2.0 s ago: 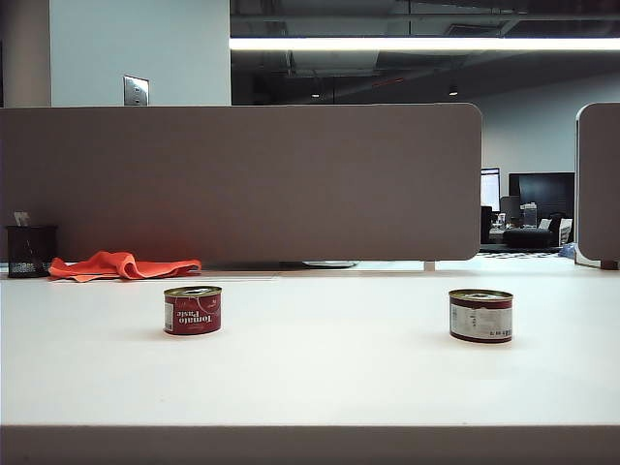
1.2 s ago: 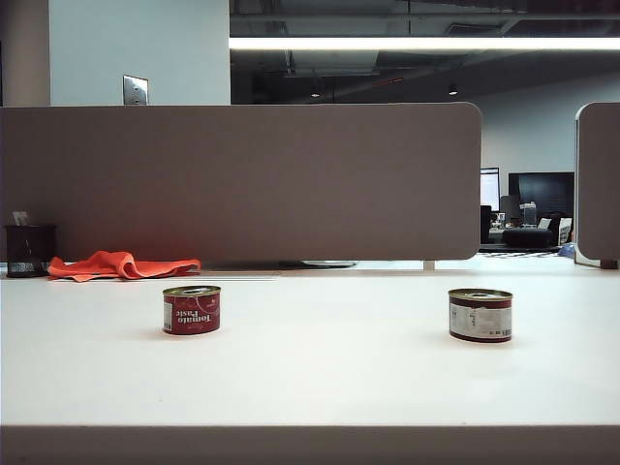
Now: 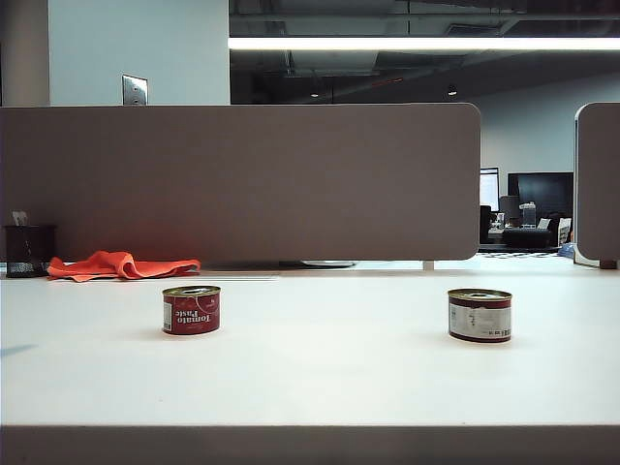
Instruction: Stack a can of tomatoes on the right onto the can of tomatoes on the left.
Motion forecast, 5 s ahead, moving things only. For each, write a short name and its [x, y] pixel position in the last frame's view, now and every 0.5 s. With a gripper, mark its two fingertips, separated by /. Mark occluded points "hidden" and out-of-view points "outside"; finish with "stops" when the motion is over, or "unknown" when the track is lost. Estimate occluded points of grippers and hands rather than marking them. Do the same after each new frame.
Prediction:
tomato paste can with white label: [480, 316] [480, 316] [480, 316] [480, 316] [480, 316] [481, 316] [488, 315] [312, 185] [204, 221] [198, 254] [192, 271]
left gripper: outside [43, 17]/[65, 7] [48, 42]/[84, 23] [46, 49]/[92, 25] [44, 53]/[90, 29] [41, 61]/[86, 38] [40, 61]/[85, 38] [37, 56]/[83, 36] [34, 59]/[82, 38] [28, 66]/[76, 46] [28, 66]/[76, 46]
right gripper: outside outside [480, 204]/[552, 208] [445, 239]/[518, 246] [438, 285]/[511, 286] [446, 310]/[518, 305] [459, 313]/[517, 304] [287, 177]/[339, 181] [177, 219]/[230, 213] [171, 254]/[225, 245] [157, 267]/[220, 259]

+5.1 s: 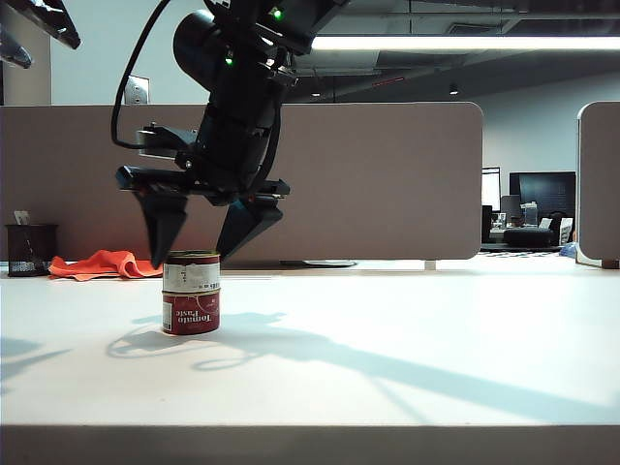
left gripper: [28, 66]/[76, 46] [31, 65]/[74, 47] outside outside outside [4, 163]/[15, 153] [1, 151]/[12, 142] outside outside outside outside
right gripper: [156, 268]/[219, 261] [181, 163]/[224, 169] outside outside outside [608, 130]/[618, 137] [615, 132]/[618, 139] outside outside outside outside

